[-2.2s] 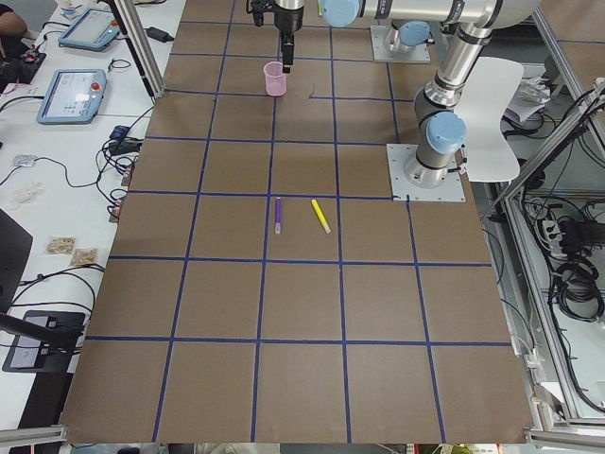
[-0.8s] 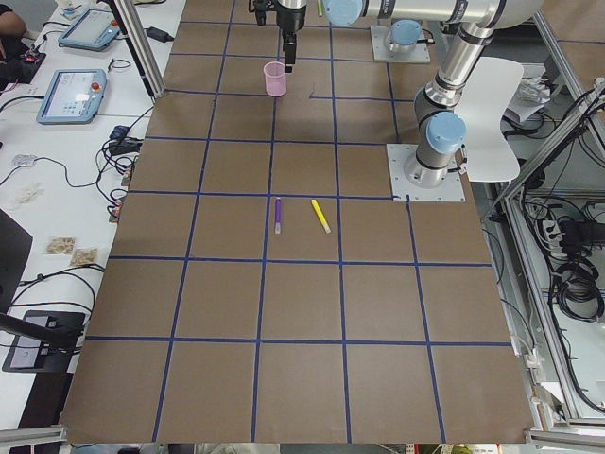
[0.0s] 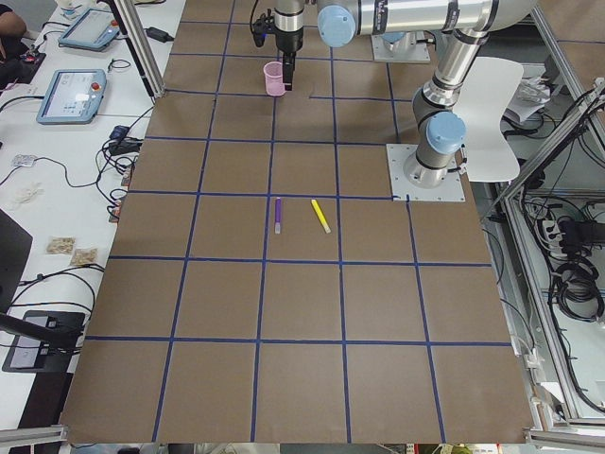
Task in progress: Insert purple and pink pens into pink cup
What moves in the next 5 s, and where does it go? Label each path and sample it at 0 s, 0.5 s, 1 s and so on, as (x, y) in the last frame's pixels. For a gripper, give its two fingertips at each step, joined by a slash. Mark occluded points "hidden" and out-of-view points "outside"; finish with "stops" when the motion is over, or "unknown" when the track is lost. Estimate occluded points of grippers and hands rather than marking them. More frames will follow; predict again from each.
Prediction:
pink pen: hidden hidden (284, 8) (284, 8) (286, 8) (287, 8) (277, 13) (267, 18) (258, 23) (260, 33) (262, 44)
right gripper: (288, 91)/(288, 76) (285, 118)/(297, 104) (282, 144)/(306, 132) (276, 164)/(305, 155) (267, 178)/(296, 173) (259, 191)/(287, 190) (261, 195)/(288, 194) (264, 198)/(289, 198) (266, 201)/(289, 201) (268, 200)/(284, 200) (270, 199)/(278, 199)
left gripper: outside outside (275, 8)/(288, 12) (276, 8)/(287, 13) (278, 9)/(285, 13) (279, 11)/(283, 13) (270, 13)/(271, 16) (260, 16)/(260, 19) (251, 18)/(249, 22) (254, 28)/(251, 31) (257, 37)/(254, 40)

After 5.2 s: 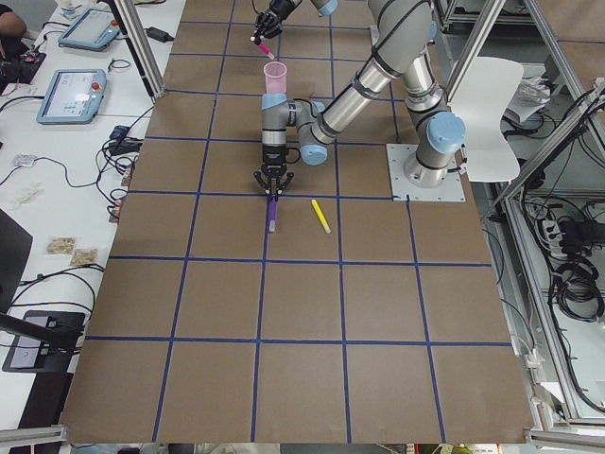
purple pen: (272, 214) (253, 198) (243, 171) (243, 140) (250, 106) (257, 73) (265, 62) (272, 59) (273, 64) (274, 69) (275, 74)
pink pen: (263, 48) (265, 60) hidden hidden hidden (273, 78) stops
right gripper: (270, 199)/(276, 199) (252, 183)/(259, 184) (242, 156)/(249, 157) (241, 126)/(247, 126) (247, 93)/(252, 93) (252, 61)/(256, 59) (260, 51)/(264, 48) (267, 48)/(272, 44) (263, 50)/(273, 44) (258, 52)/(274, 43) (254, 54)/(274, 43)
left gripper: (258, 41)/(255, 43) (261, 51)/(258, 55) (265, 50)/(259, 58) outside outside outside outside outside outside outside outside

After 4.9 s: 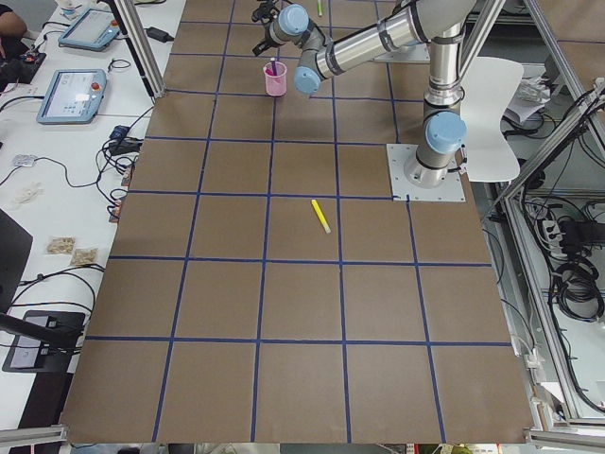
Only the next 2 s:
right gripper: (254, 54)/(275, 43) (253, 56)/(270, 44) (265, 64)/(276, 51) (278, 71)/(284, 58) (291, 79)/(291, 64)

